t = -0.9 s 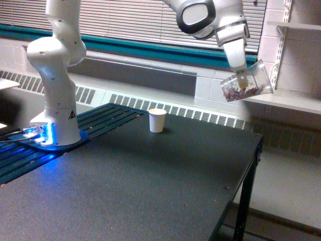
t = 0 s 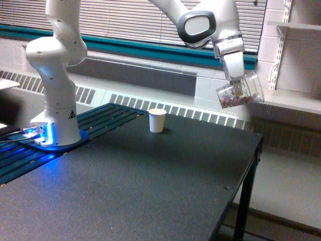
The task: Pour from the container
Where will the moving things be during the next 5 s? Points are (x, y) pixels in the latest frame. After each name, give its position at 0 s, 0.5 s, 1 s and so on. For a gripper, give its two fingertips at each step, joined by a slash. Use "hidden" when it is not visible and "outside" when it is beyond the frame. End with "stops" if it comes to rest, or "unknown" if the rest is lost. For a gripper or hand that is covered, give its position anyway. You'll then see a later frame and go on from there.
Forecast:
clear plastic container: (240, 91) (235, 88) (223, 86) (205, 87) (190, 85) (176, 85) (164, 86) (156, 88) (148, 90) (144, 93) (144, 96)
small red and white pieces: (235, 101) (230, 97) (218, 94) (201, 94) (186, 92) (172, 91) (160, 92) (152, 93) (145, 95) (141, 98) (141, 100)
gripper: (237, 96)/(237, 96) (233, 92)/(233, 92) (221, 89)/(220, 89) (204, 90)/(203, 90) (189, 87)/(188, 87) (175, 87)/(174, 87) (162, 88)/(162, 88) (150, 91)/(149, 91) (146, 92)/(146, 92) (143, 95)/(143, 94) (144, 97)/(144, 97)

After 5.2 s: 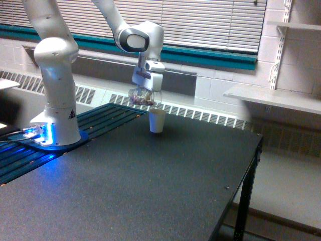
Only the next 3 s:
small red and white pieces: (141, 101) (143, 103) (149, 107) hidden hidden hidden hidden

